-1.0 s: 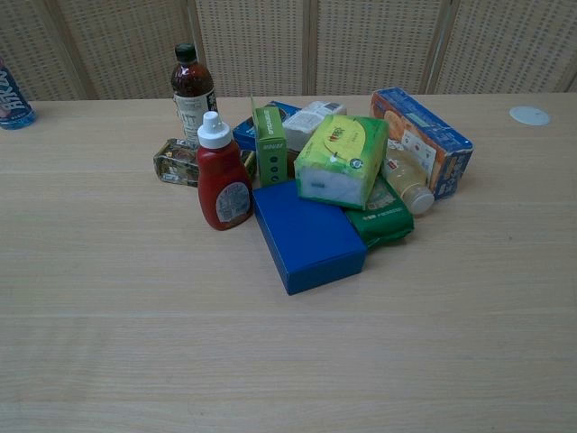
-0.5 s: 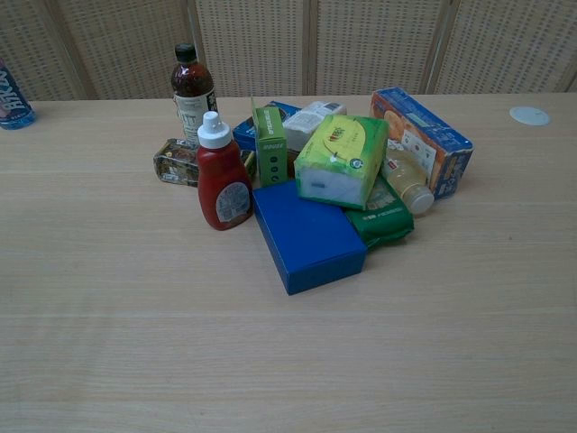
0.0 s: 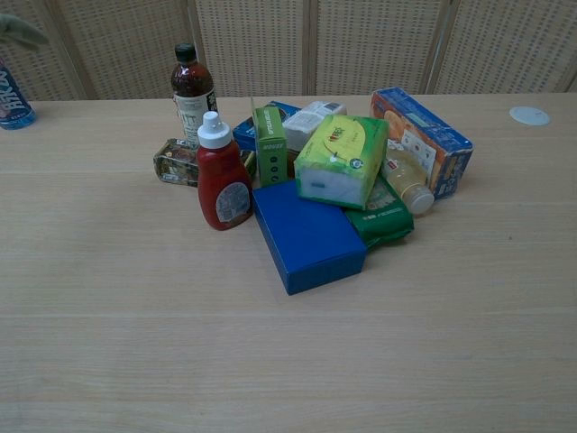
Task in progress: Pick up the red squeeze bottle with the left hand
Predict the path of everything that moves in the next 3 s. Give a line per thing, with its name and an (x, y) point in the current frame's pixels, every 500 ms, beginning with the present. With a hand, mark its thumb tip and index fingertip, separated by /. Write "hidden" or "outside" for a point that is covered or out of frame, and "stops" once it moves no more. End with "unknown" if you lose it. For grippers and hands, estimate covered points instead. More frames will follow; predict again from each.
red squeeze bottle: (224, 177) (224, 177) (224, 177) (224, 177) (225, 176) (208, 167) (207, 119)
left robot hand: (0, 126)/(47, 41) (157, 170)/(204, 78) (210, 196)/(248, 110) (212, 194)/(247, 108) (219, 190)/(248, 111) (206, 177)/(221, 114) (195, 113)/(204, 62)

